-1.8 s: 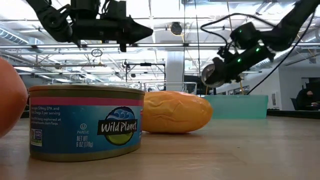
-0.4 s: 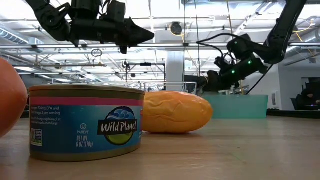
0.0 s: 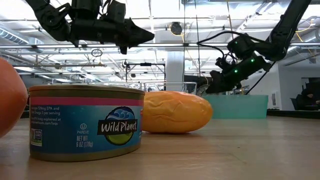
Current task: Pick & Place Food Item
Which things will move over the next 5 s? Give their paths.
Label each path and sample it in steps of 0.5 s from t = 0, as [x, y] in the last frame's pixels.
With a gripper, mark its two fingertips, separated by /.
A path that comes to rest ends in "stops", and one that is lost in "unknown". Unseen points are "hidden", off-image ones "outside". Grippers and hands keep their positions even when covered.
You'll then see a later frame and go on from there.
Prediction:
robot's left gripper: [154, 37]/[154, 35] [154, 37]/[154, 35] [154, 38]/[154, 37] [154, 38]/[154, 37] [154, 39]/[154, 38] [154, 39]/[154, 38] [154, 39]/[154, 38] [154, 40]/[154, 38] [154, 40]/[154, 38] [153, 45]/[155, 38] [135, 56]/[136, 40]
robot's right gripper: [208, 92]/[212, 92] [206, 89]/[210, 92] [207, 94]/[214, 98] [206, 94]/[212, 98] [204, 91]/[208, 96] [206, 95]/[211, 99] [208, 100]/[220, 107] [207, 89]/[218, 98] [212, 77]/[222, 86] [222, 17]/[216, 34] outside/[232, 5]

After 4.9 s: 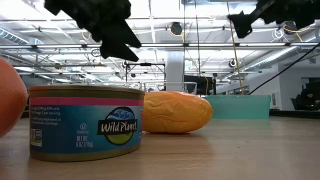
robot's left gripper: [139, 59]/[141, 46] [115, 58]/[115, 32] [117, 106]/[123, 94] [166, 85]/[175, 75] [119, 78]/[121, 73] [104, 106]/[109, 108] [144, 120]/[149, 122] [160, 116]/[166, 117] [161, 116]/[167, 117] [165, 112]/[171, 112] [163, 113]/[170, 113]
robot's right gripper: outside/[228, 14] outside outside/[236, 1] outside/[236, 2] [250, 5]/[226, 27] [226, 64]/[211, 74] [205, 107]/[198, 106] [187, 120]/[186, 117] [179, 94]/[177, 96] [180, 93]/[177, 98] [184, 106]/[177, 102]

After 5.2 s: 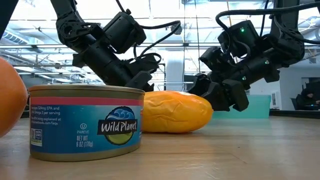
blue and pink tuna can: [180, 104] [184, 96] [187, 89] [191, 79] [196, 68] [200, 57] [212, 72] [223, 88] [227, 94] [231, 101] [231, 102]
robot's left gripper: [163, 113]/[169, 113] [163, 111]/[169, 110] [173, 93]/[181, 91] [174, 92]/[181, 92] [175, 91]/[180, 92] [175, 90]/[182, 89] [173, 91]/[181, 90] [171, 93]/[180, 92] stops
robot's right gripper: [184, 108]/[177, 101] [181, 96]/[178, 101] [175, 79]/[178, 103] [173, 74]/[176, 99] [176, 78]/[176, 96] [183, 59]/[180, 73] [194, 52]/[194, 60] [211, 87]/[215, 92] [217, 95]/[223, 102] [215, 88]/[220, 96] [228, 80]/[230, 84]

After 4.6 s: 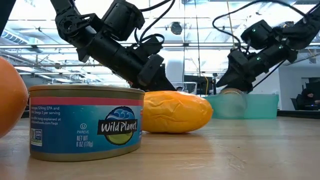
blue and pink tuna can: [231, 102] [231, 102] [231, 102] [231, 103] [229, 105] [227, 108] stops
Wild Planet tuna can: [86, 123] [86, 123] [86, 123] [86, 123] [86, 123] [86, 123] [86, 123] [91, 120] [98, 116] [129, 112] [130, 112]
robot's left gripper: [171, 94]/[179, 94] [171, 95]/[179, 94] [171, 95]/[179, 94] [171, 95]/[179, 94] [171, 95]/[179, 94] [152, 75]/[149, 58] [106, 21]/outside [86, 66]/[75, 48] [92, 100]/[92, 100] [138, 99]/[138, 99] [134, 81]/[134, 81]
robot's right gripper: [216, 86]/[220, 93] [230, 78]/[232, 82] [234, 90]/[236, 92] [235, 91]/[235, 92] [238, 96]/[238, 96] [222, 68]/[222, 69] [220, 56]/[219, 60] [223, 49]/[220, 53] [224, 42]/[221, 45] [222, 44]/[220, 46] [222, 45]/[220, 47]

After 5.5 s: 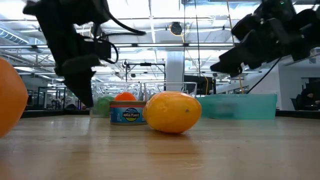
Wild Planet tuna can: [130, 112] [137, 112] [141, 112] [132, 112] [148, 112] hidden hidden hidden hidden hidden hidden
robot's left gripper: [90, 102]/[92, 103] [112, 106]/[122, 99] [129, 102]/[139, 92] [108, 85]/[117, 72] [123, 111]/[121, 120] [154, 108]/[157, 116] [159, 101]/[163, 109] [159, 103]/[163, 109] [163, 96]/[172, 95] [154, 118]/[168, 107] [160, 111]/[174, 97]
robot's right gripper: [219, 53]/[211, 63] [193, 79]/[193, 98] [187, 97]/[191, 118] [189, 99]/[191, 119] [182, 97]/[188, 119] [177, 100]/[186, 120] [174, 91]/[181, 113] [175, 88]/[181, 112] [182, 100]/[191, 122] [184, 103]/[193, 125] [192, 94]/[203, 112]

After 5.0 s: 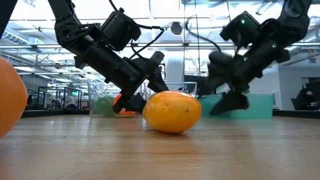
Wild Planet tuna can: hidden hidden hidden hidden hidden hidden hidden [167, 100] [165, 101] [162, 101] [161, 101]
robot's left gripper: [160, 111]/[174, 97] [160, 108]/[174, 94] [162, 105]/[176, 90] [163, 101]/[177, 87] [175, 86]/[186, 67] [166, 105]/[180, 86] [158, 109]/[173, 94] [155, 110]/[171, 97] [157, 107]/[172, 93] [155, 109]/[171, 96] [156, 109]/[171, 96]
robot's right gripper: [192, 94]/[203, 112] [188, 98]/[200, 112] [178, 102]/[189, 119] [177, 93]/[185, 114] [177, 95]/[186, 115] [183, 102]/[192, 123] [183, 99]/[192, 123] [181, 93]/[189, 118] [174, 81]/[181, 107] [181, 82]/[179, 102] [186, 95]/[176, 94]

